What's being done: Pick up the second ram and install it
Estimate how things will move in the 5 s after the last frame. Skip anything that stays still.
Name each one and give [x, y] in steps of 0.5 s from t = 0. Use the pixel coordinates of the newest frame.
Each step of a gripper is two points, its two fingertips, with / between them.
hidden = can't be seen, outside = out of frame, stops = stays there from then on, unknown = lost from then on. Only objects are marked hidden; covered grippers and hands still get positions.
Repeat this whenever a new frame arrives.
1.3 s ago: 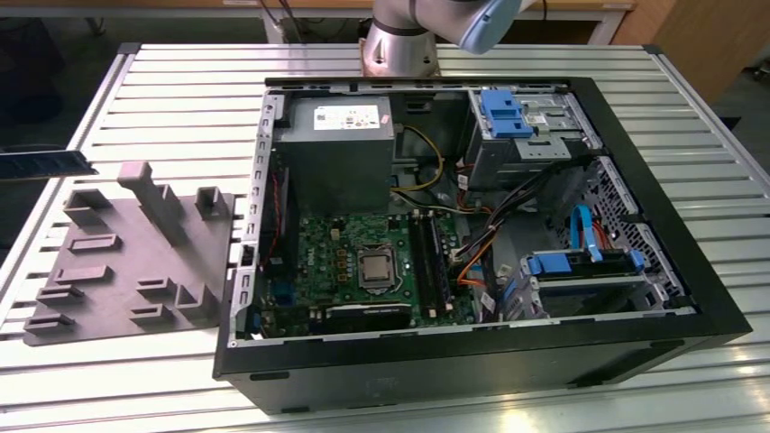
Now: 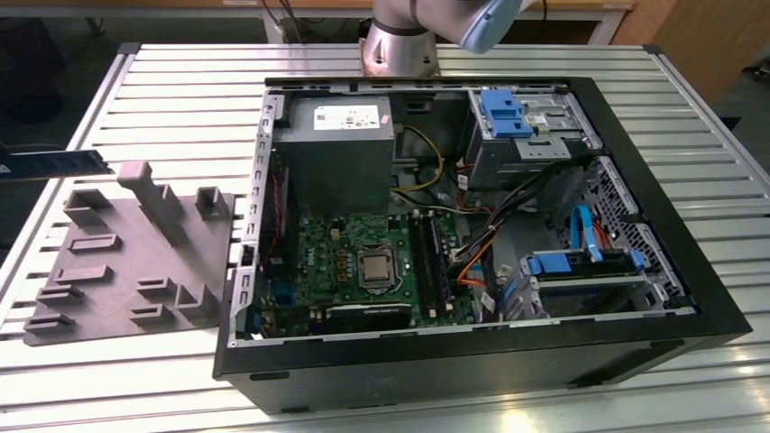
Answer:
blue RAM stick: [10, 166] [17, 166] [24, 166] [31, 166] [38, 166] [45, 166] [53, 165] [61, 165] [69, 165] [77, 165] [86, 165]
gripper: outside outside [6, 168]/[6, 169] [14, 168]/[13, 169] [23, 167]/[22, 169] [29, 167]/[29, 168] [35, 167]/[35, 168] [44, 166]/[44, 168] [53, 166]/[53, 168] [62, 166]/[61, 167] [71, 165]/[71, 167]

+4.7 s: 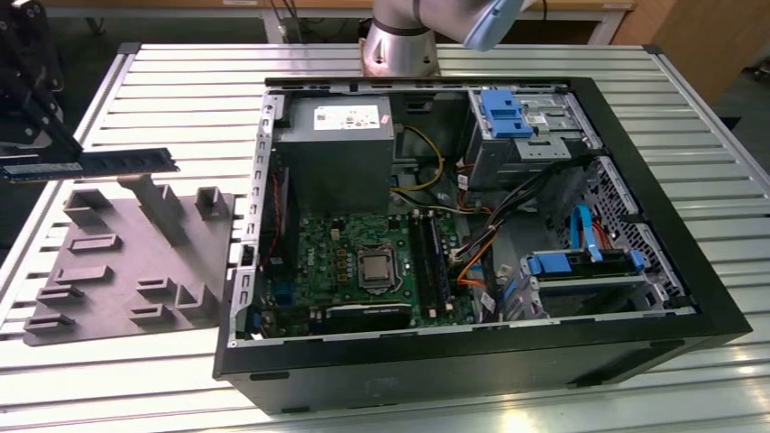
blue RAM stick: [81, 165] [89, 165] [98, 164] [107, 164] [115, 164] [125, 163] [134, 163] [143, 163] [152, 162] [160, 162] [167, 161]
gripper: [66, 166]/[65, 167] [75, 165]/[74, 167] [84, 165]/[83, 166] [92, 165]/[91, 166] [101, 164]/[100, 166] [109, 164]/[109, 165] [118, 164]/[117, 165] [127, 163]/[126, 165] [137, 163]/[137, 164] [146, 163]/[145, 164] [153, 162]/[152, 164]

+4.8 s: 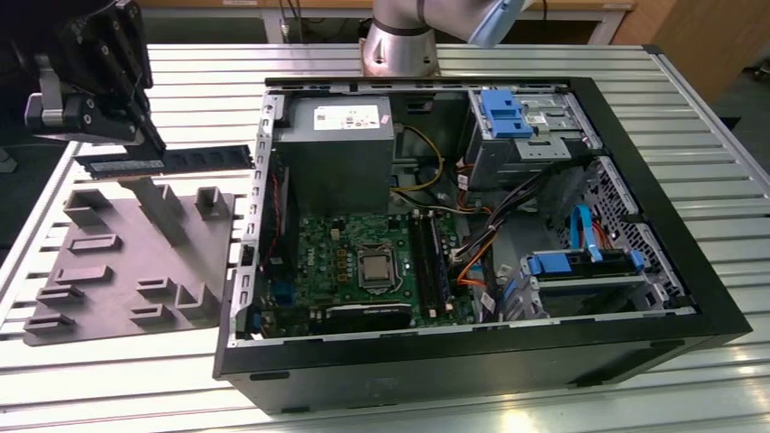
blue RAM stick: [165, 161] [171, 161] [177, 161] [184, 161] [188, 161] [193, 160] [197, 160] [201, 160] [205, 160] [208, 160] [213, 160]
gripper: [150, 162]/[150, 164] [157, 162]/[157, 164] [164, 162]/[163, 163] [170, 162]/[170, 163] [176, 161]/[176, 163] [180, 161]/[180, 163] [185, 161]/[184, 162] [188, 161]/[188, 162] [191, 161]/[191, 162] [195, 161]/[195, 162] [201, 160]/[201, 162]

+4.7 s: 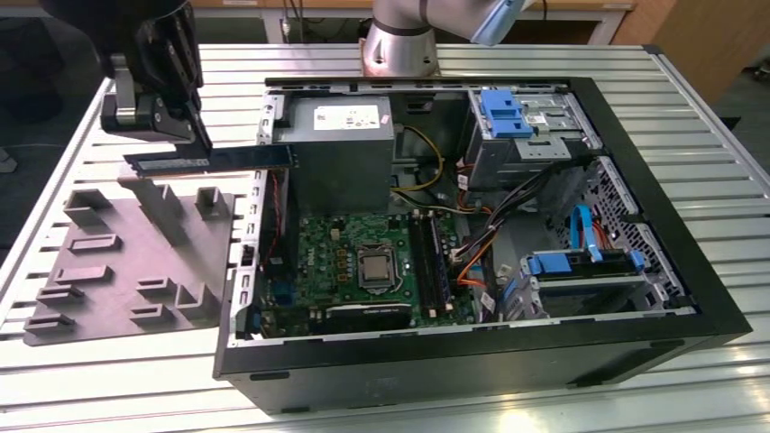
blue RAM stick: [209, 160] [216, 160] [223, 159] [229, 159] [236, 159] [244, 159] [253, 158] [261, 158] [269, 158] [276, 157] [283, 157]
gripper: [197, 161]/[197, 162] [203, 160]/[203, 162] [209, 160]/[209, 162] [217, 160]/[217, 161] [223, 160]/[223, 161] [231, 159]/[231, 161] [240, 159]/[240, 160] [249, 159]/[249, 160] [258, 158]/[257, 160] [265, 158]/[265, 159] [272, 158]/[271, 159]

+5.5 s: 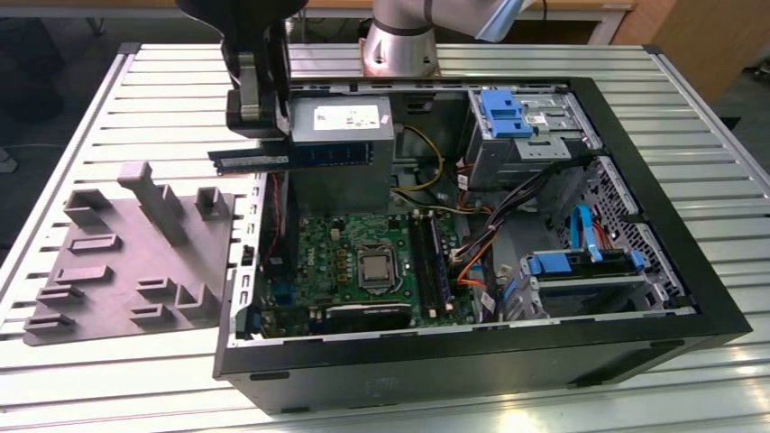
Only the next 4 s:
blue RAM stick: [290, 156] [297, 156] [305, 156] [312, 156] [318, 156] [323, 156] [327, 156] [332, 155] [336, 155]
gripper: [279, 158]/[279, 159] [286, 157]/[286, 159] [294, 157]/[294, 158] [301, 157]/[301, 158] [311, 157]/[311, 159] [316, 158]/[316, 159] [316, 157]/[316, 159] [320, 157]/[320, 159] [326, 157]/[326, 159]

